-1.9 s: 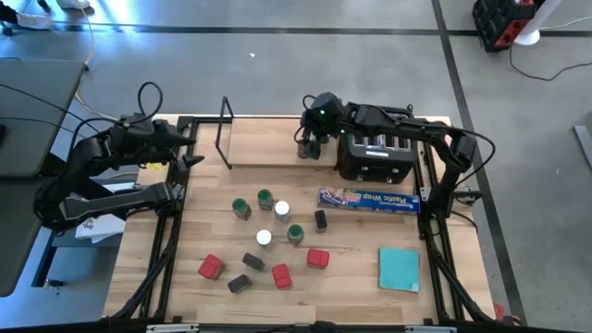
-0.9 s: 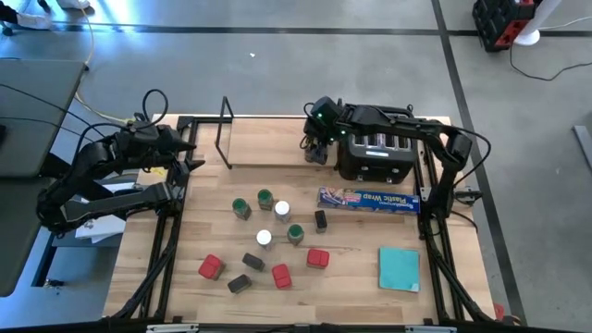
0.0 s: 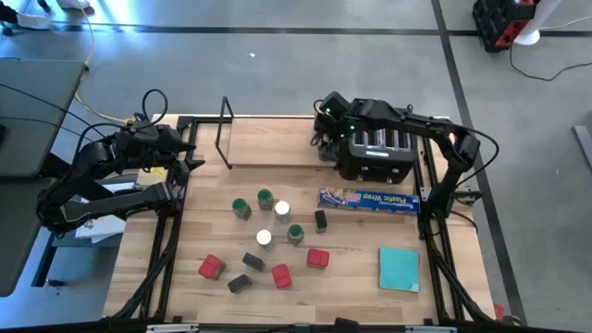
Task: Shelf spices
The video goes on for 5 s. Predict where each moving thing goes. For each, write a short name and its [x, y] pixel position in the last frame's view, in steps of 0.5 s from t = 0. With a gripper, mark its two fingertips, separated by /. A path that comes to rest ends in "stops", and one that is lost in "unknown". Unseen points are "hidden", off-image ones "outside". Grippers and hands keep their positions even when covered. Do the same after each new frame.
robot's left gripper: [197, 146]/[205, 160] [197, 146]/[205, 160] [196, 145]/[205, 159] [220, 149]/[228, 162] [230, 143]/[239, 157] [231, 144]/[240, 158] [231, 144]/[240, 158] [232, 146]/[240, 158] [234, 154]/[242, 168] stops
robot's right gripper: [318, 148]/[321, 135] [320, 146]/[323, 132] [320, 138]/[324, 122] [299, 170]/[299, 152] [317, 110]/[324, 101] [318, 112]/[323, 106] [317, 111]/[322, 104] [308, 137]/[310, 129] [270, 189]/[270, 179] [262, 198]/[261, 181] [258, 198]/[259, 179]

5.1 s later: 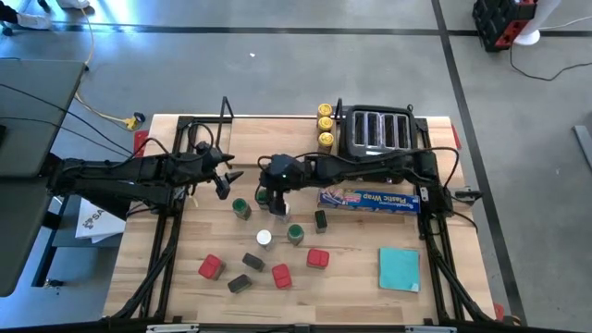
green-lidded spice jar: [265, 200] [265, 200] [265, 200] [282, 163] [299, 126] [304, 118] [305, 118] hidden hidden hidden hidden
robot's right gripper: [258, 200]/[259, 181] [259, 203]/[261, 185] [261, 199]/[263, 188] [277, 152]/[278, 140] [294, 120]/[296, 111] [296, 122]/[299, 112] [299, 121]/[302, 110] [304, 121]/[305, 109] [307, 120]/[307, 107] [308, 120]/[308, 107] [310, 119]/[310, 102]

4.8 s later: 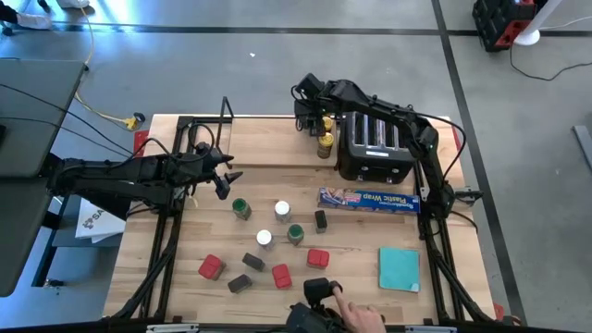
green-lidded spice jar: [241, 209] [241, 209] [241, 209] [241, 209] [241, 209] [241, 209] [262, 182] [280, 159] [288, 151] [297, 144] [301, 140]
robot's left gripper: [234, 158]/[242, 172] [236, 155]/[245, 169] [236, 162]/[243, 178] [216, 158]/[224, 172] stops
robot's right gripper: [309, 120]/[308, 105] [310, 115]/[308, 98] [277, 148]/[276, 128] [229, 220]/[230, 199] [231, 213]/[234, 194] [236, 211]/[240, 195] [240, 205]/[242, 193] [281, 157]/[280, 145] [292, 149]/[292, 139] [296, 147]/[296, 134] [297, 140]/[297, 127]

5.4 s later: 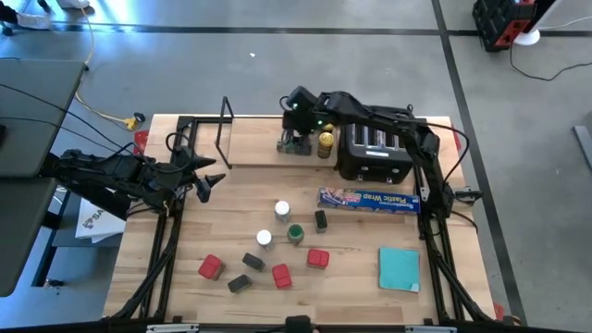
green-lidded spice jar: [300, 143] [300, 143] [301, 143] [295, 149] [282, 160] [271, 171] [302, 183] [307, 193] [286, 187] [278, 183] [278, 184]
robot's left gripper: [216, 161]/[226, 174] [217, 159]/[226, 172] [217, 159]/[226, 172] [217, 159]/[226, 173] [217, 160]/[226, 174] [220, 169]/[228, 186] [222, 176]/[229, 192] [218, 163]/[228, 177] [247, 174]/[252, 194] [272, 174]/[274, 194] [282, 178]/[283, 199]
robot's right gripper: [289, 142]/[290, 128] [280, 145]/[282, 132] [282, 152]/[284, 139] [277, 151]/[278, 141] [259, 144]/[259, 132] [266, 178]/[264, 166] [294, 189]/[293, 175] [301, 199]/[303, 185] [273, 188]/[273, 174] stops

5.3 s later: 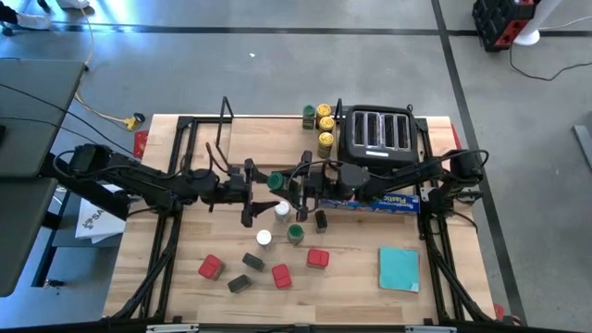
green-lidded spice jar: [278, 184] [278, 184] [279, 189] [281, 187] [283, 186] [286, 176] [291, 164] [295, 152] [301, 143] [308, 135] [309, 133]
robot's left gripper: [280, 182]/[280, 202] [287, 182]/[287, 201] [287, 185]/[288, 197] [284, 180]/[287, 192] [284, 180]/[287, 192] [283, 180]/[286, 192] [283, 179]/[286, 192] [264, 166]/[270, 184] [251, 160]/[259, 177] stops
robot's right gripper: [271, 187]/[273, 172] [269, 188]/[272, 173] [268, 192]/[271, 175] [289, 185]/[290, 169] [286, 189]/[283, 172] [280, 190]/[278, 174] [280, 189]/[278, 175] [289, 164]/[288, 152] [297, 142]/[298, 132] [300, 141]/[302, 128] [302, 135]/[304, 121]

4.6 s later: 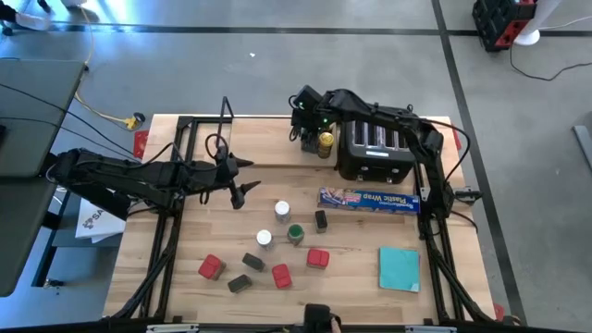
robot's right gripper: [301, 139]/[304, 126] [302, 134]/[304, 120] [299, 131]/[300, 115] [307, 129]/[308, 124] [304, 133]/[304, 133] [305, 131]/[305, 131] [301, 134]/[301, 134] [305, 144]/[305, 144] [312, 133]/[312, 133] [313, 130]/[313, 130] [302, 150]/[302, 150]

